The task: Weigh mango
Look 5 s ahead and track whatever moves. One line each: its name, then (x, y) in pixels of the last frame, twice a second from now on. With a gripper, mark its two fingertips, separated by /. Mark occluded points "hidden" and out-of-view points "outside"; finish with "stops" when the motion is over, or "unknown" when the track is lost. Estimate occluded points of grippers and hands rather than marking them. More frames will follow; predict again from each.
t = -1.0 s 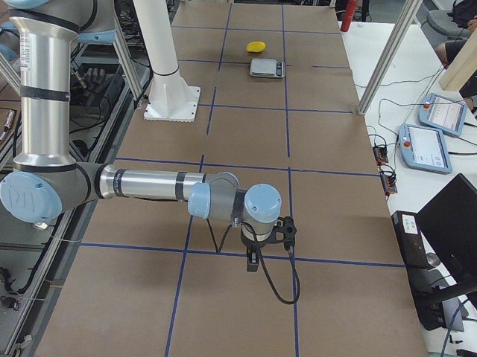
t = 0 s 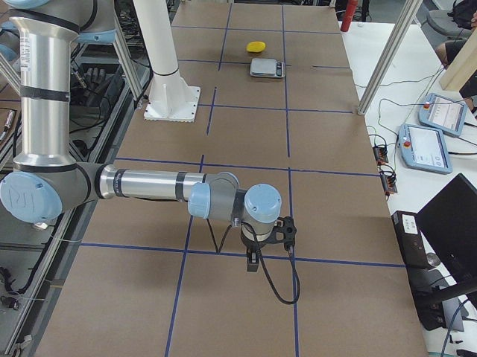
yellow mango: (256, 47) (256, 47) (256, 47) (256, 47) (256, 47) (256, 44) (257, 39) (265, 44) (270, 54) (270, 58) (271, 60)
right gripper: outside outside (265, 36)/(265, 30) (263, 40)/(263, 34) (260, 47)/(260, 42) (259, 47)/(259, 42) (261, 42)/(260, 37) (268, 47)/(267, 42) (273, 57)/(273, 52) stops

